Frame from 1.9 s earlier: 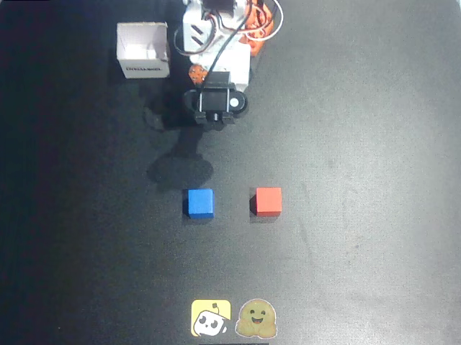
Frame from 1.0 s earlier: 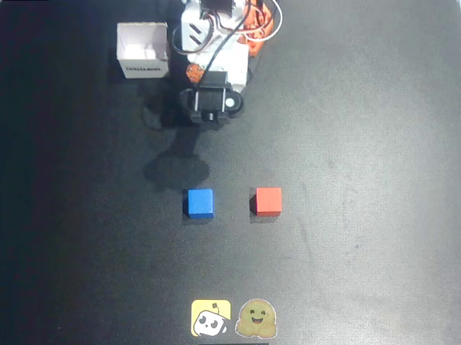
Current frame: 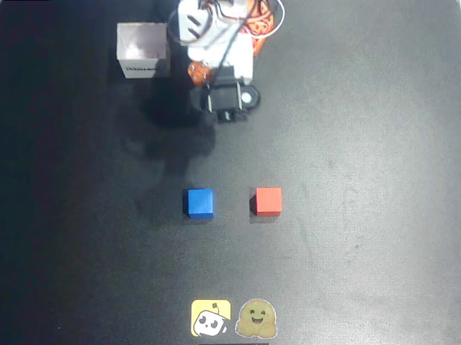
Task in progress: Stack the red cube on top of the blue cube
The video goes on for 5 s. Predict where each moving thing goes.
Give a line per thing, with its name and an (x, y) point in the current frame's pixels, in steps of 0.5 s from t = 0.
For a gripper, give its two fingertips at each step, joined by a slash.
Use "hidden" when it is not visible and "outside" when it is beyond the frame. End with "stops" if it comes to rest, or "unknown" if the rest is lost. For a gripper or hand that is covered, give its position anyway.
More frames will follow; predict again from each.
red cube: (269, 202) (269, 202) (269, 202) hidden hidden hidden hidden hidden (262, 192) (249, 186) (236, 179)
robot gripper: (223, 119)/(231, 119) (225, 142)/(247, 140) (228, 166)/(262, 160) (236, 191)/(279, 181) (238, 225)/(283, 207) (247, 225)/(290, 208) (248, 215)/(286, 203) (250, 205)/(282, 198) (249, 196)/(277, 194) (236, 190)/(264, 188) (224, 184)/(251, 183)

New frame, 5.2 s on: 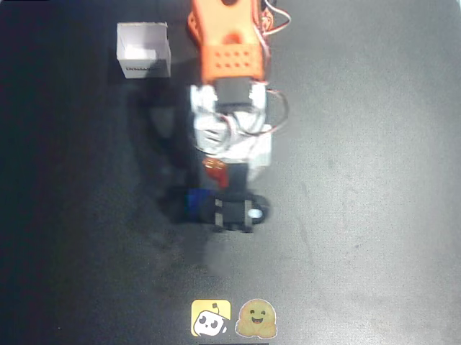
red cube: (230, 177) (197, 184) (197, 190) (198, 193) stops
robot gripper: (219, 182)/(246, 181) (184, 185)/(212, 190) (184, 190)/(212, 193) (185, 193)/(213, 196) (187, 196)/(216, 199) (188, 198)/(216, 201) (187, 198)/(215, 201) (183, 199)/(213, 202) (180, 200)/(215, 201) (183, 187)/(213, 190) (196, 158)/(215, 160)

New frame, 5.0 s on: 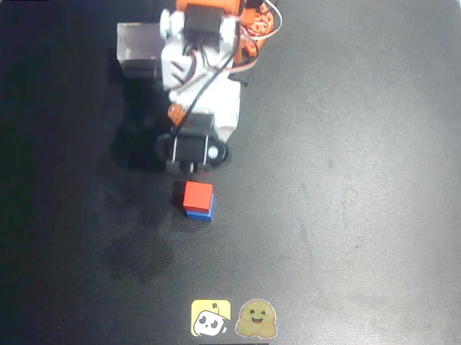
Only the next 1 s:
robot gripper: (196, 158)/(215, 160) (213, 139)/(220, 140) (217, 136)/(222, 137)

